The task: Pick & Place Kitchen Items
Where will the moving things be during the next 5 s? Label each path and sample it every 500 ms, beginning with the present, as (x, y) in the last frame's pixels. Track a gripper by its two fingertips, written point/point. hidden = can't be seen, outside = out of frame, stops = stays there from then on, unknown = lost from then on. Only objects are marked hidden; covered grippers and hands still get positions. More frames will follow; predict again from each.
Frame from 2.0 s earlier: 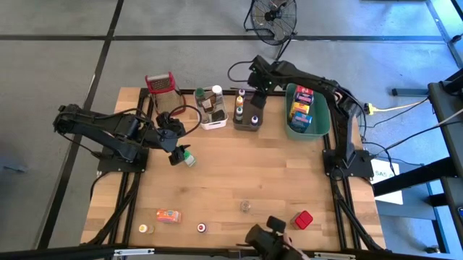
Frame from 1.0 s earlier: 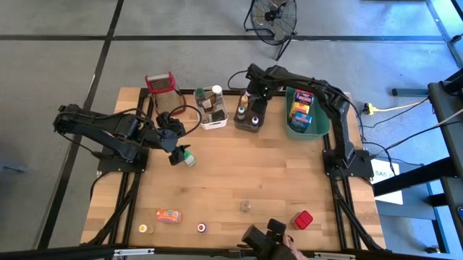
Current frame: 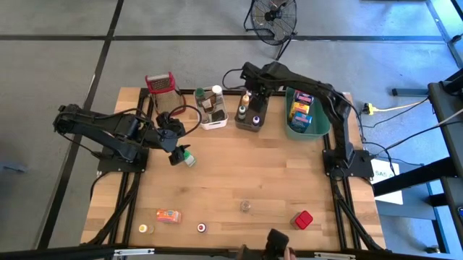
robot's left gripper: (185, 130)/(190, 145) (185, 130)/(190, 145) (191, 129)/(194, 145) (198, 132)/(198, 149) (187, 130)/(183, 147) (185, 137)/(178, 153) (186, 144)/(178, 158) (184, 146)/(176, 160) (183, 147)/(177, 161) (187, 147)/(180, 161) (187, 149)/(182, 159)
robot's right gripper: (260, 100)/(264, 92) (257, 120)/(260, 111) (265, 149)/(268, 138) (263, 145)/(267, 134) (264, 146)/(268, 135) (265, 146)/(269, 136) (266, 151)/(269, 140) stops

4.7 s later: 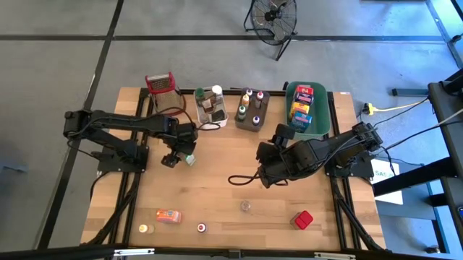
green carton box: (187, 157) (188, 148) (193, 139) (216, 143) (217, 141) (218, 140) (218, 140) (222, 140) (256, 133) (301, 120) (313, 119)
robot's left gripper: (188, 148)/(181, 160) (186, 149)/(182, 157) (190, 136)/(188, 143) (211, 137)/(209, 145) (216, 134)/(214, 142) (217, 134)/(215, 142) (217, 133)/(215, 142) (217, 135)/(214, 148) (213, 129)/(211, 143) (207, 130)/(205, 143) (211, 129)/(209, 142)
robot's right gripper: (265, 152)/(269, 141) (257, 156)/(260, 145) (245, 160)/(248, 145) (225, 149)/(229, 131) (216, 151)/(218, 133) (214, 149)/(214, 130) (214, 145)/(214, 135) (216, 144)/(216, 137) (253, 140)/(254, 134) (296, 124)/(301, 118) (309, 121)/(313, 116)

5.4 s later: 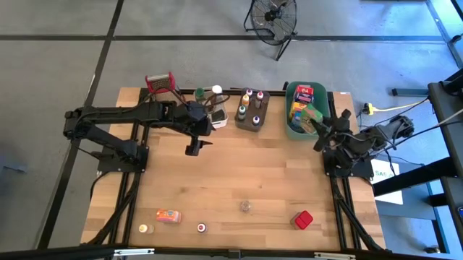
green carton box: (310, 119) (307, 119) (304, 119) (302, 121) (301, 122) (301, 121) (300, 120) (298, 121) (297, 123) (301, 125) (305, 126)
robot's right gripper: (311, 120)/(315, 115) (310, 119)/(314, 116) (305, 120)/(309, 117) (302, 120)/(306, 116) (301, 123)/(304, 119) (302, 120)/(305, 116) (299, 120)/(303, 116) (296, 119)/(301, 115) (295, 121)/(301, 114) (297, 117)/(306, 110) (292, 128)/(297, 115)

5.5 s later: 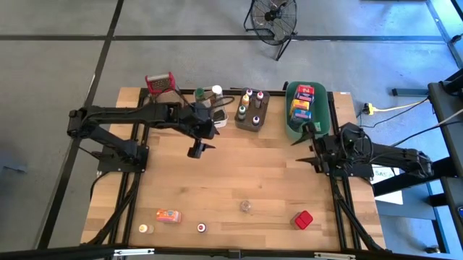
robot's left gripper: (219, 135)/(215, 147) (223, 155)/(218, 166) (238, 167)/(231, 178) (238, 169)/(231, 181) (241, 173)/(232, 188) (243, 177)/(235, 193) (244, 181)/(236, 197) (246, 195)/(238, 211) (250, 199)/(241, 215) stops
robot's right gripper: (296, 160)/(291, 145) (293, 165)/(288, 151) (293, 165)/(287, 151) (293, 165)/(287, 151) (293, 165)/(288, 150) (301, 174)/(294, 160) (313, 186)/(304, 173) (312, 192)/(303, 178) stops

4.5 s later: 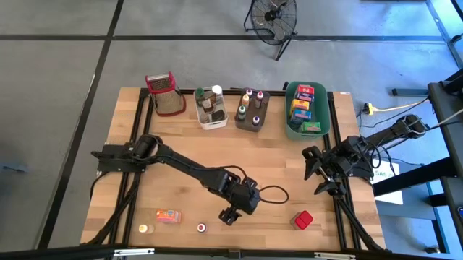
robot's left gripper: (250, 201)/(241, 215) (252, 201)/(243, 215) (250, 202)/(241, 216) (251, 202)/(242, 215) (250, 203)/(243, 214) (249, 205)/(244, 213) (245, 200)/(240, 208) (232, 169)/(228, 178) (218, 126)/(218, 136) (211, 107)/(213, 116) (202, 103)/(204, 111)

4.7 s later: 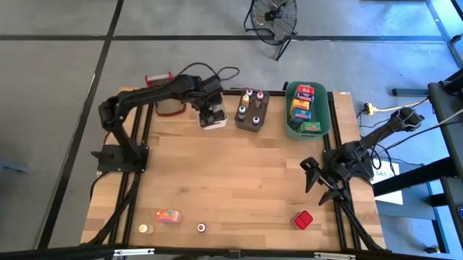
robot's right gripper: (319, 205)/(306, 193) (309, 198)/(300, 184) (305, 195)/(298, 180) (299, 191)/(294, 176) (296, 187)/(291, 172) stops

